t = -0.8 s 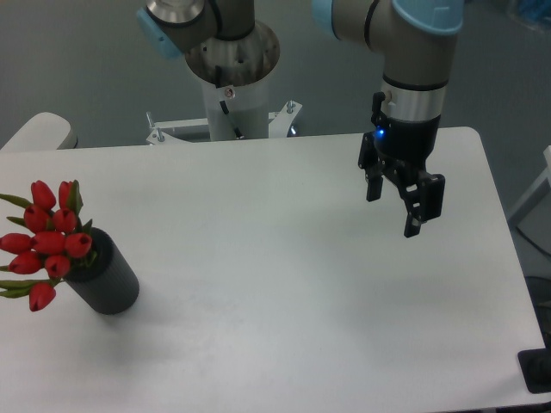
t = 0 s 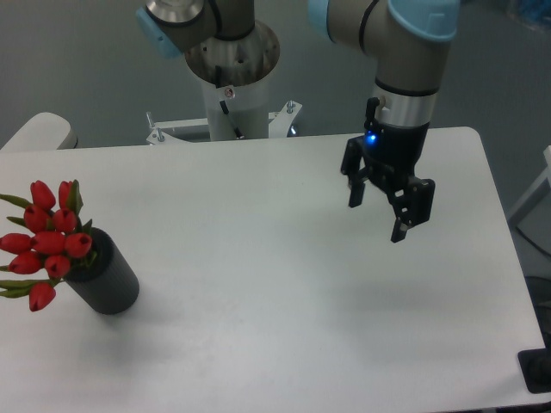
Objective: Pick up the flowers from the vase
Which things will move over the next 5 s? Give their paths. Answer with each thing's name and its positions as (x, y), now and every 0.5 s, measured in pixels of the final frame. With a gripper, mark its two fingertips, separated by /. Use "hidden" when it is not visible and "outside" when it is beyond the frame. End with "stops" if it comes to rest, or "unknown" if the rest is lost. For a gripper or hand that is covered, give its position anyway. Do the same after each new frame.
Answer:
red tulip bouquet: (46, 243) (46, 243) (46, 243) (46, 243) (46, 243) (46, 243) (46, 243) (44, 241) (41, 235) (35, 235) (35, 239)
dark grey cylindrical vase: (100, 271) (100, 271) (100, 271) (100, 271) (100, 271) (100, 271) (100, 271) (100, 271) (99, 271) (96, 267) (94, 261)
gripper: (395, 237)/(357, 205) (355, 251)/(303, 226) (289, 245)/(243, 216) (211, 246)/(169, 208) (144, 251)/(111, 209) (120, 260)/(92, 217) (101, 261)/(75, 216) (89, 263)/(64, 217) (79, 264)/(55, 218) (68, 257)/(55, 233) (65, 254)/(55, 234)

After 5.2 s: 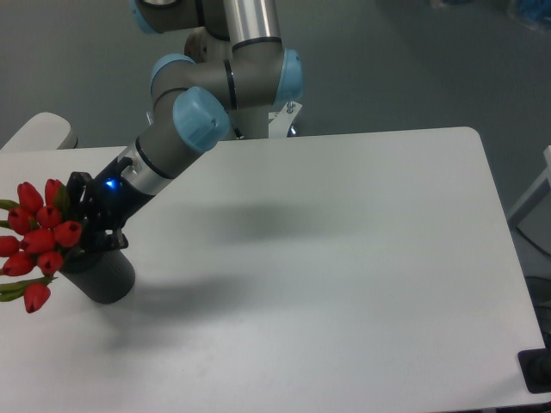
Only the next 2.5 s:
red tulip bouquet: (37, 241) (32, 218) (33, 198) (39, 179) (124, 194) (254, 244)
gripper: (67, 255)/(57, 235) (60, 236)/(49, 219) (41, 214)/(27, 196) (50, 204)/(35, 187) (135, 218)/(117, 202) (255, 268)/(237, 255)

